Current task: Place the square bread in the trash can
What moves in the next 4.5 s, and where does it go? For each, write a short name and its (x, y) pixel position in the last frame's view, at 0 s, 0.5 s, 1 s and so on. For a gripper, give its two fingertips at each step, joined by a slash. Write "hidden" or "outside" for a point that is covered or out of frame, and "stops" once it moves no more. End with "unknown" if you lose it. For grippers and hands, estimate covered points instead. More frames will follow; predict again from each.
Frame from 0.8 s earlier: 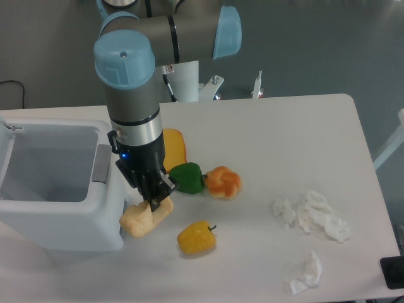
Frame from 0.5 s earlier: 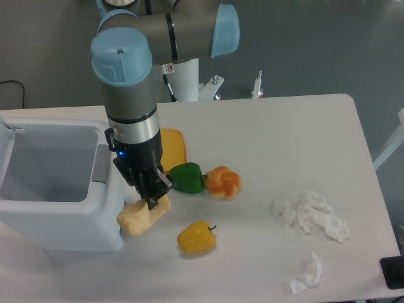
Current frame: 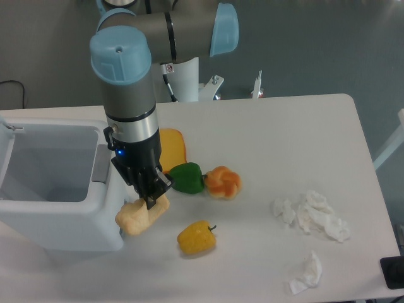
pale tan bread piece: (142, 214) (134, 206) (110, 184) (69, 168) (49, 156) (36, 146) (33, 142) (42, 145) (54, 172) (64, 203)
gripper: (152, 207)/(147, 203) (150, 197)/(144, 194) (123, 176)/(116, 174) (82, 154)/(74, 151) (60, 160)/(45, 152) (76, 156)/(34, 135) (78, 153)/(35, 133) (91, 154)/(45, 136) (99, 157)/(53, 140) (107, 159)/(60, 143)

